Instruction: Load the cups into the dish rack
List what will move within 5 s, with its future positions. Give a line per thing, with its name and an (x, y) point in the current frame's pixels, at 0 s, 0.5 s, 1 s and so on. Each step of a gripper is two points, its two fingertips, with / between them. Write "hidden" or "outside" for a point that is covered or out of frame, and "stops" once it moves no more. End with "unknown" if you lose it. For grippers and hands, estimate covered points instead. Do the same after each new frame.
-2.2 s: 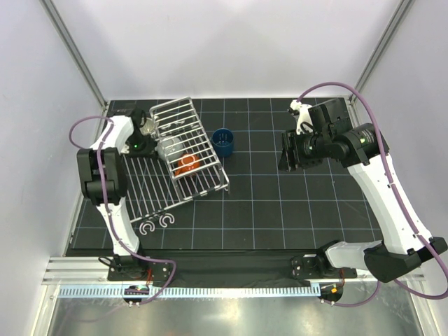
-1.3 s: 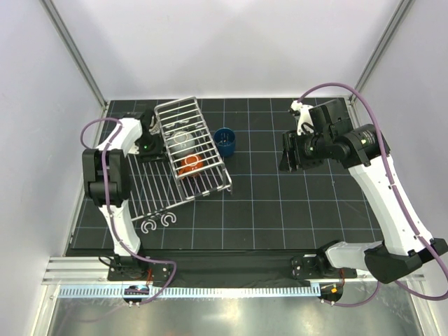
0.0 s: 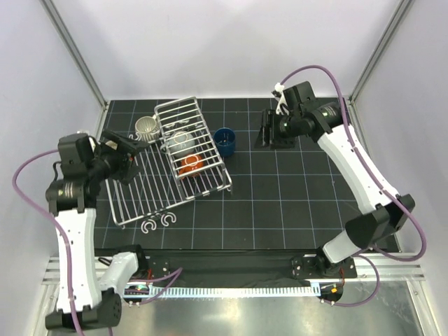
blue mug: (224, 142) (224, 142) (224, 142) (224, 143) (231, 144) (253, 132) (268, 122) (270, 127) (268, 126) (266, 120) (260, 116)
robot's left gripper: (142, 165)/(149, 144) (147, 155)/(161, 144) (153, 157)/(171, 154) (153, 158)/(171, 155) (154, 159)/(171, 154) (166, 153)/(178, 143) (221, 145)/(226, 128) (250, 146)/(253, 126) (253, 147)/(255, 127) (260, 145)/(263, 125) (264, 136)/(264, 124)
robot's right gripper: (257, 147)/(270, 148) (234, 129)/(250, 135) (227, 140)/(240, 143) (233, 144)/(238, 146) (240, 144)/(242, 144) (271, 134)/(272, 134) (285, 117)/(286, 117) (277, 121)/(277, 121) (285, 112)/(286, 112) (275, 107)/(275, 106) (273, 104)/(274, 103)

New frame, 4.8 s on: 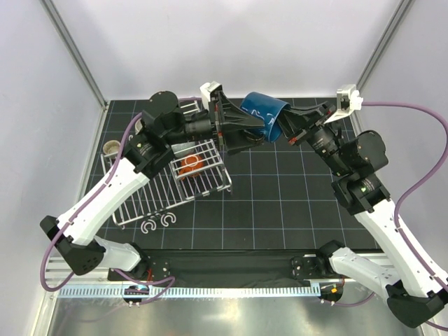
blue mug: (264, 117) (255, 115) (247, 113) (242, 111) hidden hidden (155, 170) hidden hidden hidden hidden
robot's left gripper: (263, 139)/(263, 123) (264, 131)/(264, 130) (260, 135)/(260, 133) (216, 130)/(217, 129) (123, 158)/(125, 157) (145, 177)/(147, 177) (159, 185)/(161, 185) (165, 185)/(167, 185) (171, 184)/(173, 184) (174, 183)/(176, 182) (174, 184)/(176, 184)
robot's right gripper: (272, 107)/(273, 106) (271, 102)/(272, 102) (267, 104)/(268, 103) (267, 110)/(278, 106) (288, 150)/(299, 145) (298, 161)/(310, 156) (300, 161)/(312, 157) (300, 162)/(312, 158) (299, 163)/(311, 159) stops

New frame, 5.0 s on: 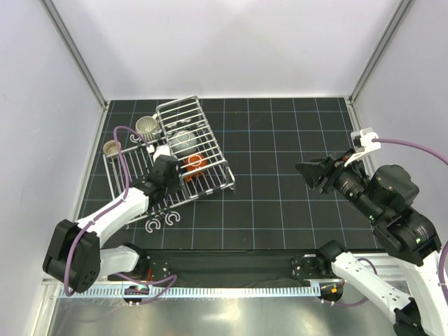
cream striped mug: (148, 128) (148, 128) (148, 128) (148, 128) (148, 128) (148, 128) (148, 128) (148, 128) (148, 128) (148, 125) (147, 119)
robot's left gripper: (174, 184)/(176, 184) (169, 188)/(176, 186) (154, 189)/(169, 184) (120, 172)/(135, 161) (126, 142)/(137, 131) (132, 137)/(141, 125) (134, 126)/(142, 116) (135, 131)/(143, 124) (134, 128)/(141, 122) (136, 130)/(140, 127) (137, 126)/(137, 125)
robot's right gripper: (297, 163)/(309, 159) (296, 163)/(307, 159) (293, 162)/(305, 159) (287, 163)/(299, 160) (281, 164)/(294, 160) (269, 156)/(282, 153) (271, 150)/(284, 148) (275, 147)/(289, 145) (277, 147)/(291, 145) stops

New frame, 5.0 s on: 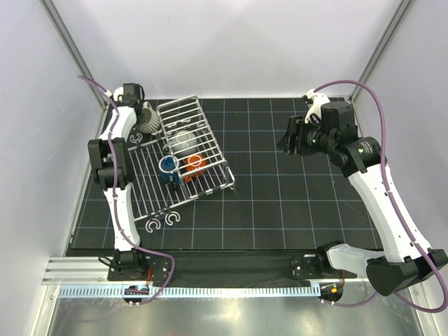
cream striped mug: (147, 120) (143, 104) (142, 108) (138, 90) (198, 98) (234, 126) (246, 170) (249, 200) (244, 215) (242, 222) (242, 222)
robot's left gripper: (137, 126)/(137, 125) (135, 114)/(136, 114) (138, 120)/(139, 120) (133, 103)/(133, 102) (192, 100)/(192, 100) (228, 132)/(229, 132) (238, 166)/(238, 166) (237, 190)/(237, 190) (234, 207)/(234, 207) (233, 210)/(233, 210) (229, 203)/(240, 213)
robot's right gripper: (280, 145)/(294, 143) (280, 142)/(294, 141) (282, 148)/(296, 147) (282, 157)/(296, 155) (281, 163)/(298, 161) (277, 163)/(292, 160) (278, 158)/(293, 159) (286, 183)/(303, 187) (280, 197)/(297, 202) (279, 197)/(296, 203) (280, 200)/(296, 204)

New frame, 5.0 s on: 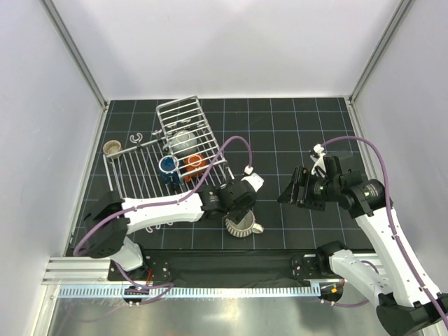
cream striped mug: (242, 222) (242, 222) (242, 222) (242, 220) (243, 212) (251, 177) (257, 148) (258, 143) (262, 138) (264, 137) (243, 124)
robot's left gripper: (229, 203)/(240, 213) (217, 182)/(233, 192) (197, 177)/(215, 184) (179, 168)/(199, 174) (180, 165)/(202, 172) (206, 158)/(229, 173) (232, 160)/(249, 180) (253, 166)/(265, 178) (255, 160)/(261, 165) (256, 159)/(259, 162) (237, 146)/(241, 147)
robot's right gripper: (280, 200)/(296, 204) (259, 216)/(277, 214) (245, 210)/(259, 207) (252, 218)/(255, 218) (257, 214)/(257, 214) (265, 174)/(266, 174) (255, 153)/(256, 153) (254, 148)/(254, 149) (254, 147)/(254, 147) (255, 144)/(255, 145) (256, 148)/(258, 153)

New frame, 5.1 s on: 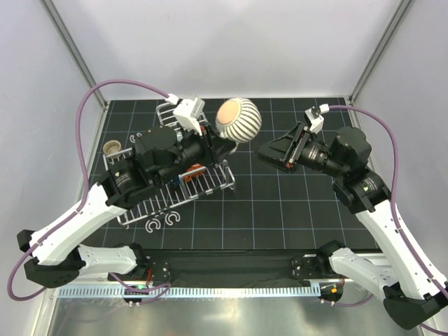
cream striped mug: (239, 121) (209, 113) (156, 108) (127, 141) (142, 154) (150, 158) stops
robot's left gripper: (231, 141)/(235, 142) (208, 135)/(212, 136) (146, 125)/(150, 124) (130, 161)/(133, 159) (144, 176)/(147, 175) (153, 176)/(156, 176) (153, 175)/(157, 174) (148, 174)/(151, 173) (147, 175)/(158, 170) (134, 160)/(152, 151) (117, 147)/(128, 132)
robot's right gripper: (255, 149)/(258, 154) (253, 150)/(256, 155) (252, 152)/(256, 157) (257, 148)/(261, 154) (260, 143)/(264, 148) (259, 143)/(263, 149) (261, 141)/(265, 147) (261, 141)/(265, 147) (261, 140)/(264, 147) (259, 141)/(263, 148) (256, 136)/(262, 143)

